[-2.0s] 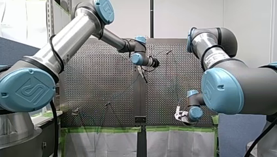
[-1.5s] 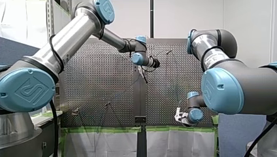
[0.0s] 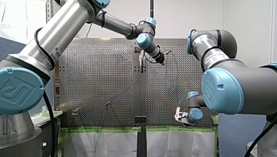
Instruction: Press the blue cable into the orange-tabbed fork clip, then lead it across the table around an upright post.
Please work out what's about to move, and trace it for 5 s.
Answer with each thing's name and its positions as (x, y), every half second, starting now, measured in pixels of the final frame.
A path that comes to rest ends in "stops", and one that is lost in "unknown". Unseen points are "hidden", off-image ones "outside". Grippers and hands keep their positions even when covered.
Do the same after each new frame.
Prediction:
robot's left gripper: (163, 61) (162, 51) (163, 50) (160, 50) (157, 52) (157, 52) (156, 53) (156, 54) (153, 47) (146, 42) (142, 35)

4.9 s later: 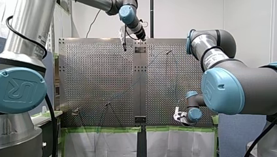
robot's left gripper: (143, 36) (140, 31) (141, 39) (138, 47) (135, 54) (133, 61) (130, 68) (125, 78) (123, 81) (121, 79) (118, 80)

